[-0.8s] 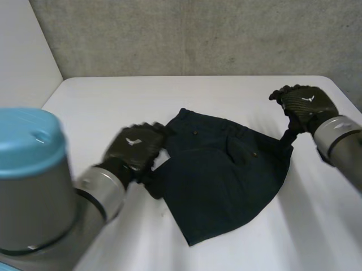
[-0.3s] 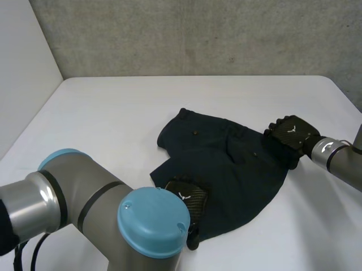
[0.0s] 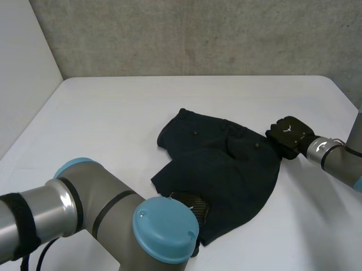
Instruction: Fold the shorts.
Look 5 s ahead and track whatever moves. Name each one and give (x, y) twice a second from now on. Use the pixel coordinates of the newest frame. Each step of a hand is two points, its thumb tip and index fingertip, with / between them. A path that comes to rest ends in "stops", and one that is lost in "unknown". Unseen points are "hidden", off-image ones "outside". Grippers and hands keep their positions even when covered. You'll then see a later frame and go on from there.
dark shorts: (218, 171) (217, 171) (189, 138) (187, 145) (184, 152) (195, 164) (196, 165) (196, 163) (200, 179) (207, 169) (210, 157)
left black-gloved robot hand: (194, 254)/(208, 200) (204, 225)/(213, 204) (146, 99)/(148, 82) (132, 88)/(131, 73) (118, 78)/(114, 63) (127, 105)/(124, 52) (135, 235)/(148, 179) (143, 243)/(156, 204) (129, 227)/(140, 202) (140, 160)/(149, 134) (154, 134)/(161, 99)
right black-gloved robot hand: (281, 152)/(267, 134) (276, 145)/(266, 129) (291, 120)/(284, 106) (278, 104)/(270, 89) (266, 89)/(256, 72) (263, 130)/(249, 84) (275, 184)/(259, 155) (277, 193)/(263, 168) (284, 219)/(272, 198) (280, 179)/(266, 156) (278, 153)/(261, 120)

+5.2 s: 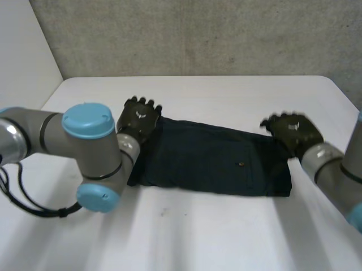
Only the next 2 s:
dark shorts: (209, 158) (205, 159) (214, 167) (192, 171) (187, 172)
left black-gloved robot hand: (153, 144)/(159, 107) (134, 161)/(141, 119) (110, 155)/(126, 98) (118, 132)/(125, 72) (166, 152)/(178, 101)
right black-gloved robot hand: (280, 161)/(262, 124) (280, 186)/(272, 162) (290, 148)/(278, 129) (198, 153)/(173, 108) (215, 151)/(201, 106)

